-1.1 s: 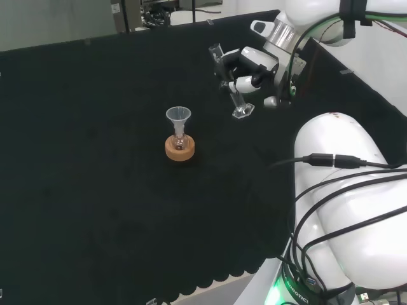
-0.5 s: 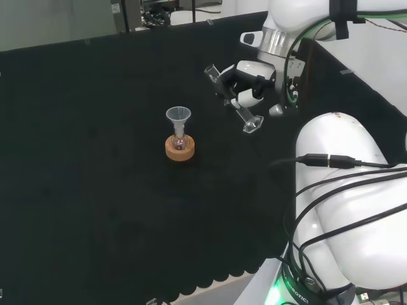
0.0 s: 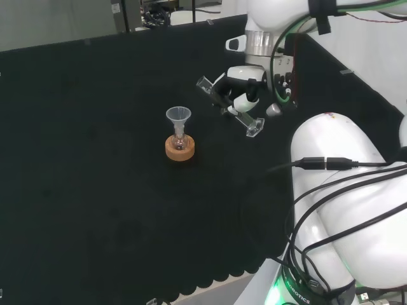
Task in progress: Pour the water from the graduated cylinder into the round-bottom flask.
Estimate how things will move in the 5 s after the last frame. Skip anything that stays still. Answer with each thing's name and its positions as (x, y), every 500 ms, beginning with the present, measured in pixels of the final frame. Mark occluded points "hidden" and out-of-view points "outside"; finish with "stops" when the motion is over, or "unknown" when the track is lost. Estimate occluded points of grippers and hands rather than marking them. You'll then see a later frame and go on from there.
clear graduated cylinder: (229, 105) (225, 110) stops
robot's hand: (225, 113) (222, 118) (221, 119) (221, 120) (221, 119) (223, 118) (222, 119) (225, 119) (225, 117) stops

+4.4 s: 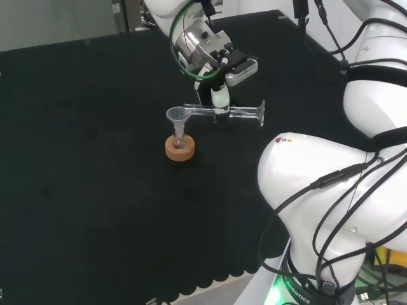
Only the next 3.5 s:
robot's hand: (226, 118) (227, 117) (226, 114) (225, 113) (225, 113) (221, 111) (223, 111) (225, 112)

